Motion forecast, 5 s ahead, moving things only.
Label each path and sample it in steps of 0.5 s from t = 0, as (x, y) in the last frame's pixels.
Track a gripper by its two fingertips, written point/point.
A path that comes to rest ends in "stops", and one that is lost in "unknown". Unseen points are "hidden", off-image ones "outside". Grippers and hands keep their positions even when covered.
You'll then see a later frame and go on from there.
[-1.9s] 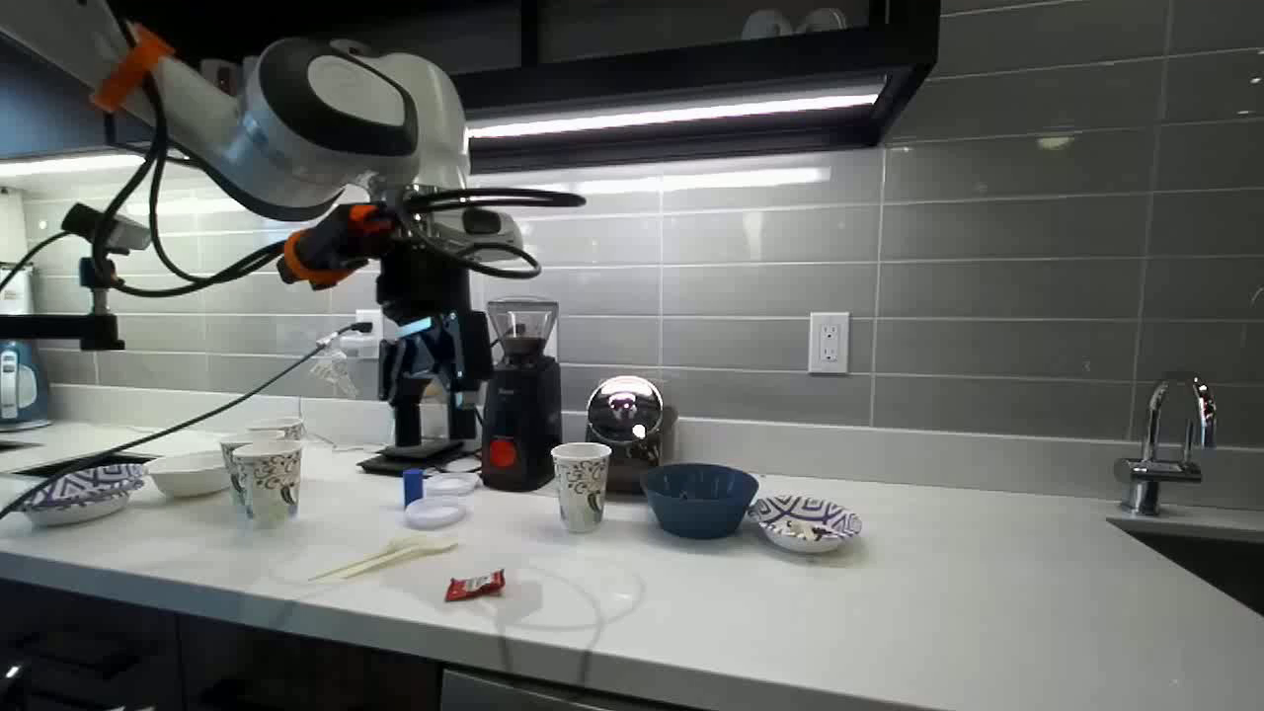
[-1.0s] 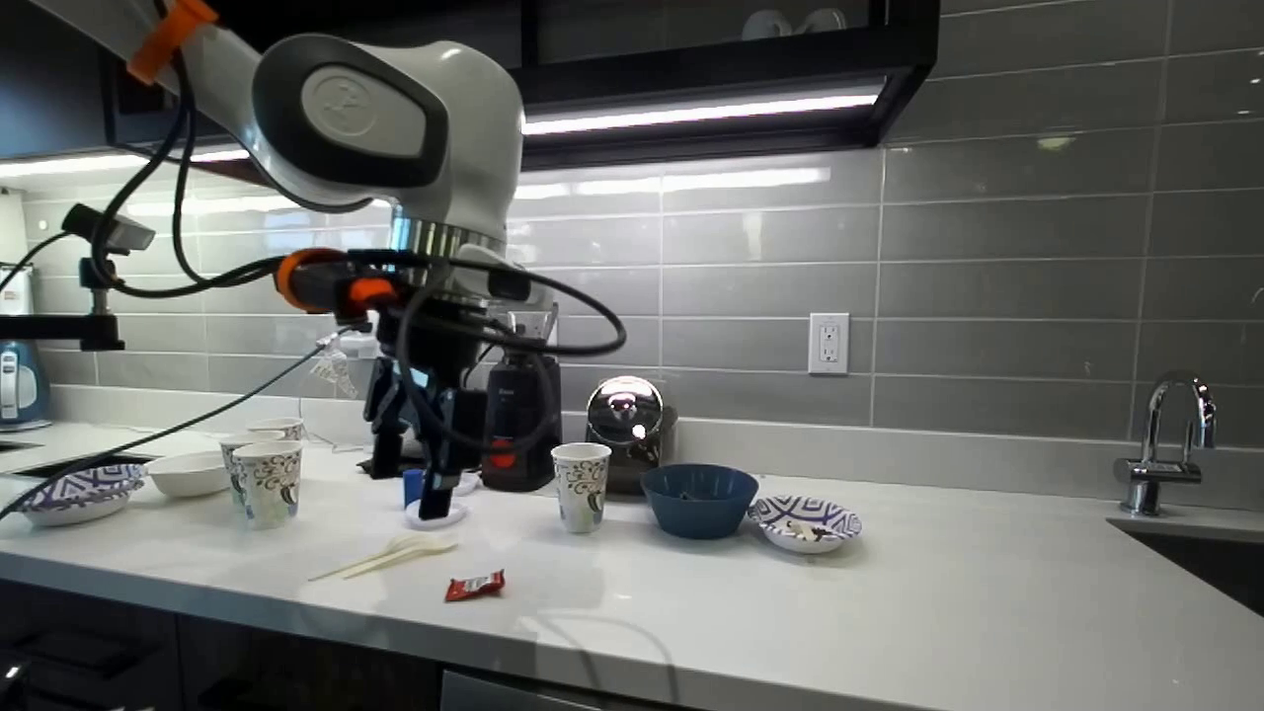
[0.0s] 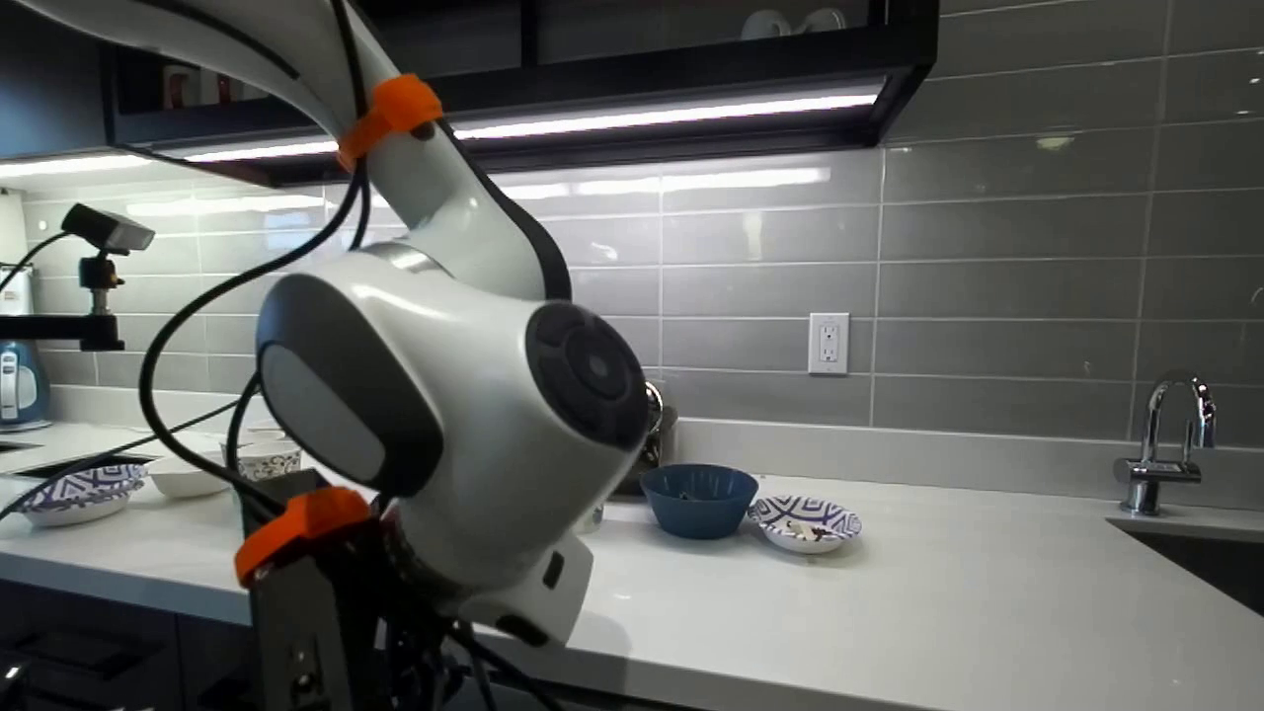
gripper: (388, 685)/(368, 578) outside/(407, 709) outside outside outside outside outside outside stops

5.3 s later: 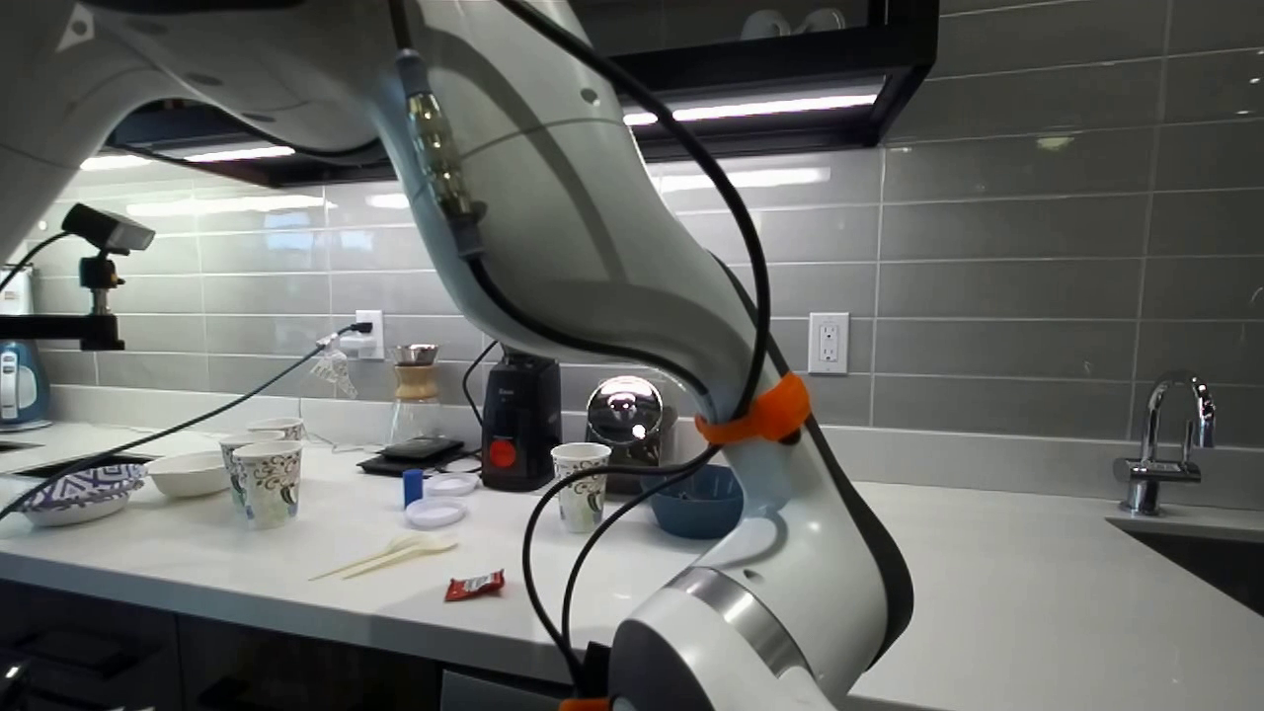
gripper: outside outside outside outside outside outside outside outside outside outside (684, 565)/(634, 531)

